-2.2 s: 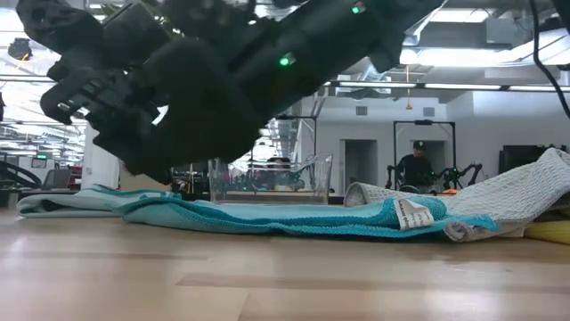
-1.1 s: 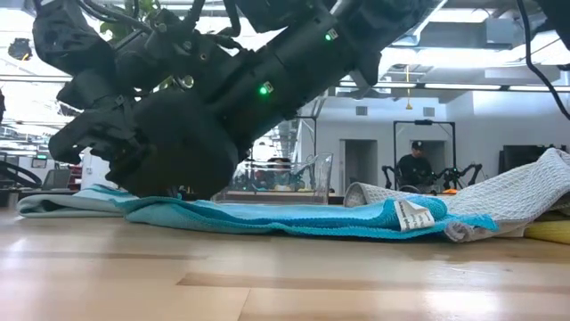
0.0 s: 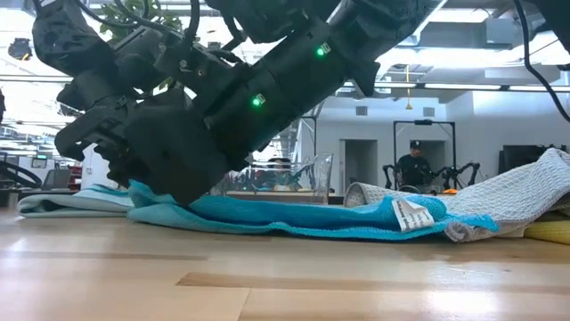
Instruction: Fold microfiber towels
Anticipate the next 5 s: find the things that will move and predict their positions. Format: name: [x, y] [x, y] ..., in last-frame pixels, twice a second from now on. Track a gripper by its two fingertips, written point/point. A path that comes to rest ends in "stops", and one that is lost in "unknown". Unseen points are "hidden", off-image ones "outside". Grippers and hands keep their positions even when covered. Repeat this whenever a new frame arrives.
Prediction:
robot's left gripper: [173, 219]/[173, 219] [174, 219]/[174, 219] [175, 218]/[175, 218] [176, 218]/[176, 218] [176, 218]/[176, 218] [176, 218]/[176, 218] [176, 218]/[176, 218] [176, 217]/[176, 217] [179, 217]/[177, 217] [188, 202]/[172, 196] [142, 183]/[105, 184]
robot's right gripper: [157, 188]/[159, 187] [174, 211]/[177, 209] [90, 191]/[96, 189] [125, 174]/[131, 172] [109, 223]/[112, 221] [228, 134]/[229, 134] [463, 205]/[462, 203] [476, 193]/[472, 191] [418, 167]/[401, 159] [421, 233]/[402, 219] [426, 236]/[407, 222]

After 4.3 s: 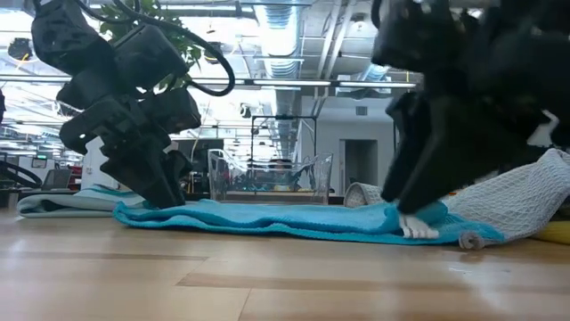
robot's left gripper: [182, 217]/[172, 214] [158, 185]/[130, 173] [136, 211]/[96, 226] [131, 224]/[117, 230] [128, 210]/[105, 220] [139, 210]/[113, 222] [136, 212]/[135, 212] [136, 211]/[136, 211] [137, 211]/[136, 211] [137, 210]/[136, 210] [146, 192]/[146, 192]
robot's right gripper: [404, 210]/[386, 198] [426, 236]/[407, 222] [426, 236]/[406, 222] [425, 235]/[407, 222] [425, 235]/[407, 223] [425, 235]/[408, 223] [425, 214]/[409, 206] [430, 210]/[411, 204] [421, 190]/[402, 186] [427, 208]/[406, 204] [423, 207]/[421, 206]

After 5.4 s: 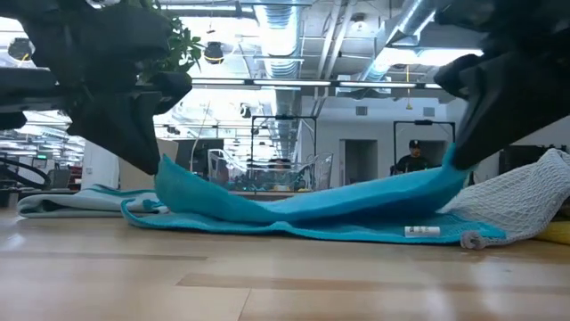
robot's left gripper: [156, 173]/[156, 173] [149, 172]/[149, 172] [143, 169]/[143, 169] [118, 219]/[118, 219] [110, 219]/[110, 219] [150, 174]/[150, 174] [139, 214]/[139, 214] [138, 206]/[138, 206] [142, 209]/[142, 209] [137, 219]/[137, 219] [141, 215]/[141, 215]
robot's right gripper: [456, 165]/[456, 165] [469, 195]/[467, 194] [480, 183]/[477, 182] [503, 193]/[498, 192] [507, 196]/[500, 195] [504, 196]/[500, 195] [494, 195]/[490, 194] [499, 195]/[493, 194] [472, 88]/[439, 102] [264, 92]/[267, 94] [190, 137]/[191, 138]

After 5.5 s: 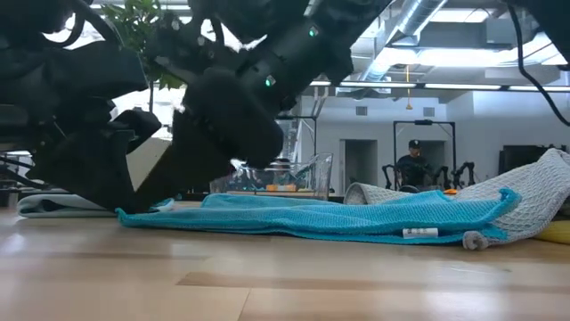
robot's left gripper: [133, 215]/[133, 215] [134, 213]/[134, 213] [125, 194]/[125, 194] [123, 198]/[123, 198] [115, 226]/[115, 226] [112, 227]/[112, 227] [111, 227]/[111, 227] [112, 227]/[112, 227] [113, 226]/[113, 226] [113, 226]/[113, 226] [111, 201]/[111, 201]
robot's right gripper: [135, 202]/[139, 196] [125, 194]/[134, 187] [146, 218]/[156, 212] [119, 184]/[135, 179] [117, 215]/[135, 205] [122, 219]/[134, 213] [124, 190]/[125, 190] [111, 199]/[119, 196] [108, 226]/[132, 213] [136, 205]/[137, 205] [132, 180]/[133, 180]

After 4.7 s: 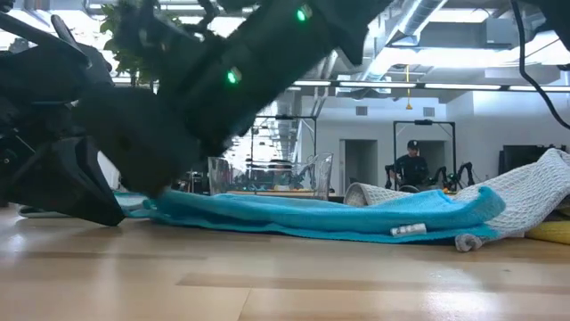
turquoise microfiber towel: [312, 216] [312, 215] [312, 215] [313, 216] [313, 215] [313, 215] [306, 212] [305, 211] [302, 213] stops
robot's left gripper: [113, 226]/[113, 226] [112, 197]/[112, 197] [135, 199]/[135, 199] [139, 213]/[139, 213] [139, 232]/[139, 232] [133, 226]/[133, 226] [118, 204]/[118, 204] [112, 214]/[112, 214] [107, 217]/[107, 217] [109, 196]/[109, 196] [127, 199]/[127, 199]
robot's right gripper: [128, 181]/[129, 181] [138, 181]/[138, 181] [151, 189]/[151, 188] [154, 190]/[155, 189] [145, 190]/[146, 190] [140, 197]/[141, 197] [141, 216]/[142, 215] [122, 180]/[123, 180] [119, 192]/[121, 191] [115, 222]/[117, 221] [117, 224]/[119, 223]

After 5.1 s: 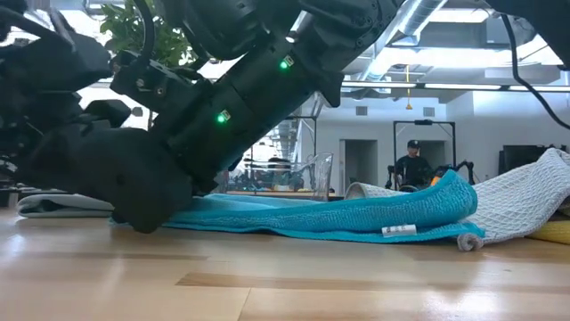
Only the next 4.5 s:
turquoise microfiber towel: [299, 215] [299, 216] [291, 218] [287, 218] [290, 218] [295, 218] [298, 218] [297, 218] [288, 218] [274, 218]
robot's left gripper: [136, 200]/[136, 200] [146, 208]/[146, 208] [152, 218]/[152, 218] [143, 211]/[143, 211] [159, 135]/[159, 135] [160, 231]/[160, 231] [147, 236]/[147, 236] [143, 239]/[143, 239] [135, 183]/[135, 183] [154, 214]/[154, 214]
robot's right gripper: [120, 225]/[122, 224] [120, 228]/[123, 226] [105, 220]/[118, 212] [128, 134]/[148, 130] [222, 227]/[233, 219] [214, 172]/[224, 169] [213, 165]/[221, 162] [232, 205]/[239, 202] [221, 156]/[226, 155] [211, 205]/[212, 204]

